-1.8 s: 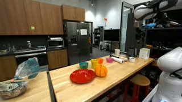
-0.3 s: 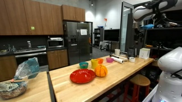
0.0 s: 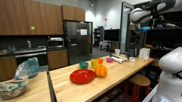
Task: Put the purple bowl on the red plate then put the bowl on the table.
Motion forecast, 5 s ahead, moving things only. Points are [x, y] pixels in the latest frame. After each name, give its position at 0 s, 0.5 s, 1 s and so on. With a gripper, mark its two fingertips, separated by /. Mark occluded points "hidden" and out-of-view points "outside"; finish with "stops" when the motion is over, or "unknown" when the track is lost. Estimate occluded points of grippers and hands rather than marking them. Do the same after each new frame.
gripper: [137, 45]/[133, 47] [130, 46]/[126, 48] [126, 46]/[123, 49] [126, 46]/[123, 49] [126, 46]/[123, 49] [121, 47]/[118, 50] [114, 49]/[111, 52] [108, 52]/[106, 54] [108, 53]/[106, 56] [110, 55]/[108, 58] [110, 58]/[108, 60]

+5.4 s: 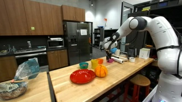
purple bowl: [110, 60] [110, 60] [111, 60] [111, 57] [109, 54] [104, 51] [99, 53] [93, 56] [87, 59] [84, 71] [83, 76]
gripper: [110, 59]/[109, 62] [111, 60]/[110, 62] [110, 61]/[110, 61] [110, 58]/[110, 58] [108, 54]/[108, 54] [104, 51]/[104, 51] [97, 52]/[97, 52] [91, 54]/[91, 54] [86, 57]/[86, 57] stops

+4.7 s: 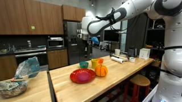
gripper: [86, 57]/[86, 58] [86, 57]/[86, 58] [86, 58]/[86, 59] [85, 61]/[85, 61] [85, 61]/[85, 61] [86, 61]/[86, 62] [86, 62]/[86, 66] [86, 66]/[85, 70] [86, 71]/[84, 75] [84, 72]/[83, 74] [82, 72]/[82, 72]

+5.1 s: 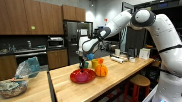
purple bowl: [82, 76] [82, 76] [82, 76] [82, 76] [82, 76] [79, 75] [77, 69] [73, 63] [71, 64] [71, 65] [72, 68]
gripper: [82, 72]/[82, 72] [81, 70]/[81, 70] [81, 71]/[80, 73] [83, 73]/[82, 76] [82, 76]/[82, 77] [81, 74]/[81, 74] [78, 67]/[78, 67] [76, 61]/[76, 61] [74, 62]/[74, 62] [74, 63]/[74, 63] [75, 66]/[75, 66]

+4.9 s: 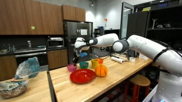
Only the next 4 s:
gripper: [75, 66]/[75, 66] [75, 65]/[74, 66] [74, 61]/[71, 63] [73, 58]/[69, 60] [72, 53]/[68, 56] [73, 54]/[69, 57] [77, 56]/[74, 59] [82, 58]/[79, 60] [85, 59]/[81, 63]

